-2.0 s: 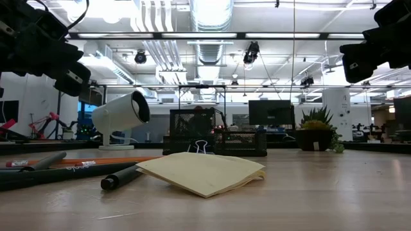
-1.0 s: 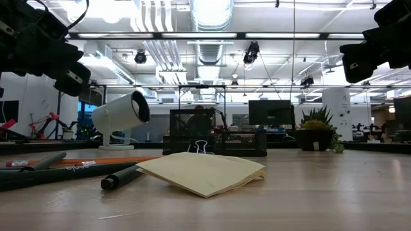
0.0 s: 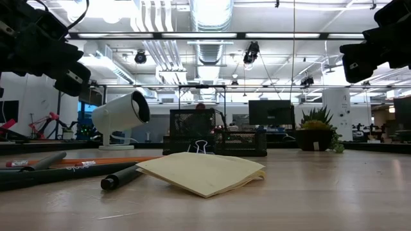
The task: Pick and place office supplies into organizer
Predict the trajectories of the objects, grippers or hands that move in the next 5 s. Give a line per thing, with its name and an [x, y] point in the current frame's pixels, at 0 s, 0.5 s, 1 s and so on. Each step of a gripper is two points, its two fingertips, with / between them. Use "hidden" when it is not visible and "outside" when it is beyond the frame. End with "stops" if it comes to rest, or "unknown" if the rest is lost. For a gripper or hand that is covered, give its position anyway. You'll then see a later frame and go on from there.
robot's left gripper: [79, 54]/[76, 52] [79, 54]/[76, 52] [79, 54]/[76, 52] [79, 54]/[76, 52] [79, 54]/[76, 52] [79, 54]/[76, 52] [79, 54]/[76, 52] [79, 54]/[76, 52] [79, 54]/[77, 52] outside outside
robot's right gripper: [361, 37]/[342, 49] [361, 37]/[342, 49] [361, 37]/[342, 49] [361, 37]/[342, 49] [361, 37]/[342, 49] [361, 37]/[342, 49] outside/[344, 4] [309, 25]/[302, 48] outside [250, 27]/[251, 46] [225, 81]/[234, 91]

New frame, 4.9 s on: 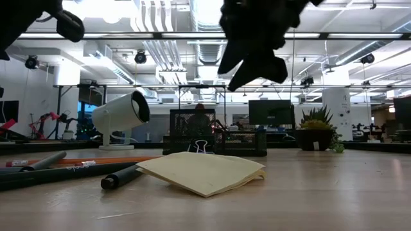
black binder clip: hidden hidden hidden hidden hidden hidden hidden hidden [182, 111] [191, 121] [193, 139]
robot's left gripper: outside [107, 52]/[107, 49] [107, 43]/[106, 41] [106, 51]/[105, 49] [107, 59]/[106, 56] [107, 60]/[106, 57] [108, 61]/[107, 58] [109, 62]/[108, 60] [109, 61]/[108, 59] [110, 56]/[109, 53] [111, 58]/[111, 55]
robot's right gripper: [221, 77]/[229, 89] [237, 95]/[243, 101] [230, 125]/[231, 127] [210, 133]/[217, 137] [207, 149]/[214, 151] [207, 151]/[214, 152] [207, 152]/[211, 153] [202, 148]/[202, 148] [182, 103]/[182, 103] [199, 124]/[199, 124] [196, 124]/[202, 125]

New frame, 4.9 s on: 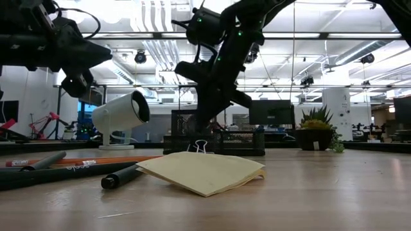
black binder clip: [202, 151] [202, 151] [202, 151] [202, 151] [201, 151] [200, 151] [238, 154] [247, 155] [247, 155] [246, 155] [239, 151]
robot's right gripper: [197, 124]/[201, 125] [191, 116]/[198, 121] [207, 136]/[209, 138] [202, 149]/[206, 150] [192, 152]/[197, 154] [170, 140]/[176, 144] [203, 150]/[206, 150] [232, 131]/[231, 133] [248, 147]/[245, 149] [256, 154]/[254, 155] [240, 151]/[240, 151]

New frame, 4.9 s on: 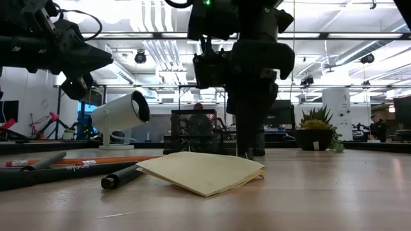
black binder clip: [245, 155] [211, 134] [189, 129] [186, 141] [186, 143] [186, 143] hidden hidden hidden [186, 143] [186, 143]
black binder clip: [185, 153] [185, 153] [185, 153] [185, 153] [185, 153] [185, 153] [185, 153] hidden [182, 139] [181, 120] [181, 123]
robot's right gripper: [243, 152]/[243, 152] [192, 121]/[193, 121] [185, 130]/[185, 130] [177, 128]/[182, 129] [195, 128]/[196, 130] [183, 133]/[193, 135] [176, 147]/[188, 145] [182, 165]/[190, 161] [183, 122]/[183, 122] [188, 125]/[189, 125] [187, 129]/[193, 130]

